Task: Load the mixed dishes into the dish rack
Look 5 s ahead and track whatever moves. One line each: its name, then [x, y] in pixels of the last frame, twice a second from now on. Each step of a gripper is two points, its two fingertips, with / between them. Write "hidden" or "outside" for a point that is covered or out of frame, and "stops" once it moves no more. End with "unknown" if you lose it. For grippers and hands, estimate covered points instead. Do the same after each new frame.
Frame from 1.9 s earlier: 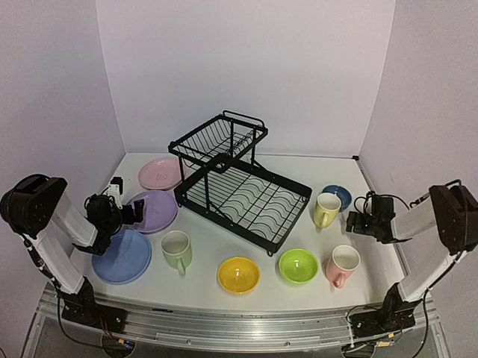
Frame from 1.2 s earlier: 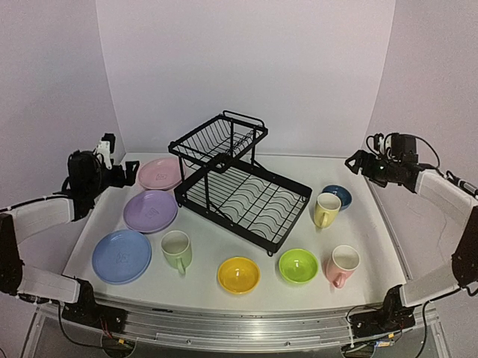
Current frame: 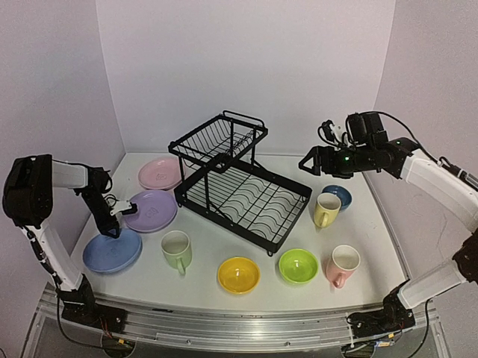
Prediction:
blue plate: [113, 251] [123, 255] [145, 181] [170, 105] [210, 86] [229, 96] [229, 108] [229, 112] stops
robot's left gripper: [113, 228]/[117, 237] [114, 232]/[114, 233] [121, 148]/[122, 149] [136, 68]/[137, 69] [201, 69]/[202, 69] [212, 70]/[213, 71] [213, 85]/[214, 85] [215, 89]/[215, 90] [215, 90]/[215, 91] [213, 89]/[217, 100] [213, 88]/[220, 110]
robot's right gripper: [300, 166]/[321, 169] [290, 162]/[312, 164] [239, 113]/[260, 119] [192, 123]/[217, 125] [269, 128]/[297, 129] [289, 137]/[319, 139] [285, 141]/[315, 143] [285, 142]/[315, 143] [285, 142]/[314, 144] [276, 148]/[305, 149] [275, 147]/[303, 149]

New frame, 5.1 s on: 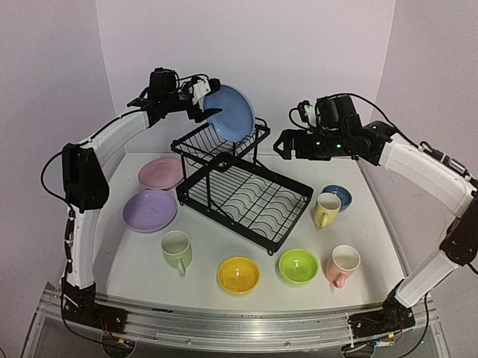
purple plate: [150, 211] [150, 211] [150, 211] [150, 211] [150, 192] [150, 159] [150, 127] [175, 107] [198, 100] [215, 113] [217, 110]
robot's left gripper: [212, 88]/[221, 110] [187, 59]/[201, 82] [119, 146]/[137, 148] [117, 202]/[135, 204] [130, 204]/[131, 205] [119, 164]/[119, 165] [136, 103]/[137, 104] [153, 56]/[153, 57] [188, 72]/[188, 73] [203, 84]/[203, 85] [206, 80]/[206, 81]

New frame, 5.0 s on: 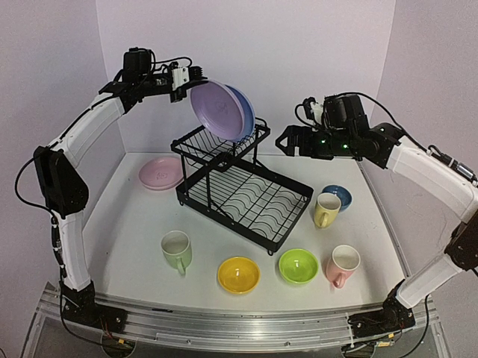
purple plate: [217, 110] [219, 116] [219, 119] stops
robot's left gripper: [206, 80]/[206, 81] [210, 86]/[210, 88] [210, 91]/[210, 92] [209, 92]/[209, 93] [213, 90]/[213, 91] [214, 94]/[214, 95] [217, 92]/[217, 102] [220, 88]/[221, 112] [213, 75]/[218, 108] [157, 65]/[172, 80] [131, 143]/[153, 137]

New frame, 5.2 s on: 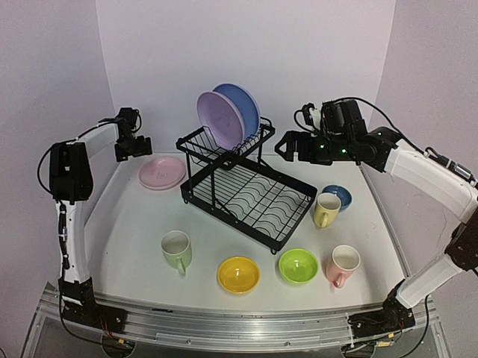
pink plate: [162, 173] [162, 173] [161, 169] [149, 161] [143, 132] [151, 106] [171, 105] [195, 109] [213, 115] [211, 122] [212, 123]
robot's left gripper: [128, 159]/[150, 153] [134, 176]/[151, 172] [149, 178]/[149, 177] [128, 164]/[129, 164] [109, 127]/[110, 127] [126, 83]/[126, 83] [174, 67]/[175, 68] [197, 79]/[197, 80] [202, 86]/[202, 87] [201, 90]/[201, 92] [202, 94]/[202, 95]
robot's right gripper: [276, 149]/[304, 152] [277, 152]/[304, 156] [273, 173]/[297, 180] [270, 179]/[293, 186] [270, 146]/[290, 154] [241, 97]/[261, 98] [225, 105]/[245, 104] [225, 100]/[244, 99] [225, 107]/[245, 105] [221, 115]/[234, 113] [223, 117]/[233, 115]

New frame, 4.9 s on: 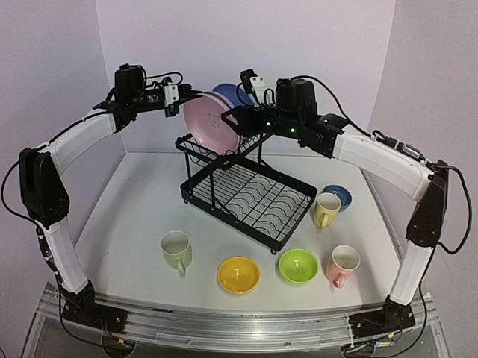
robot's left gripper: [202, 94]/[202, 95] [201, 95]/[201, 96] [202, 96]/[203, 97] [203, 98]/[203, 99] [205, 95]/[206, 103] [207, 94]/[209, 108] [204, 86]/[207, 109] [201, 81]/[204, 109] [187, 64]/[193, 98] [168, 91]/[171, 118] [161, 208]/[164, 229]
robot's right gripper: [223, 117]/[233, 115] [224, 118]/[231, 116] [224, 118]/[231, 117] [225, 119]/[231, 118] [226, 119]/[231, 118] [224, 123]/[231, 121] [225, 125]/[235, 122] [222, 128]/[239, 124] [226, 124]/[252, 118] [266, 132]/[293, 132] [278, 186]/[304, 189]

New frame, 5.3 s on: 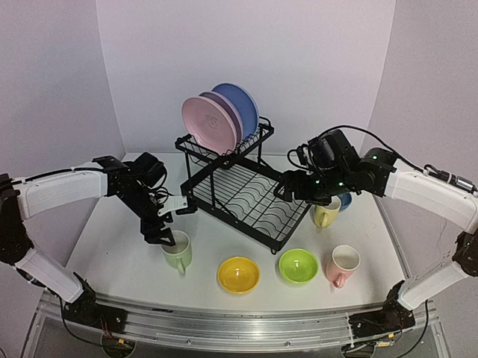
pale green mug: [177, 251] [176, 245] [174, 234] [169, 185] [183, 141] [193, 108] [195, 105] [199, 104] [206, 123] [228, 148] [261, 167]
robot's left gripper: [171, 222]/[174, 244] [173, 226]/[176, 244] [175, 228]/[175, 229] [157, 156]/[158, 159] [176, 101]/[177, 103] [173, 87]/[174, 89] [176, 82]/[177, 84] [177, 80]/[179, 83] [181, 102]/[189, 118] [183, 112]/[193, 148] [180, 112]/[192, 149]
robot's right gripper: [275, 193]/[300, 197] [270, 200]/[295, 203] [268, 203]/[291, 207] [240, 190]/[260, 197] [218, 146]/[225, 150] [202, 139]/[206, 141] [194, 126]/[195, 128] [196, 129]/[196, 129] [200, 147]/[201, 147] [223, 170]/[224, 170] [269, 189]/[272, 188]

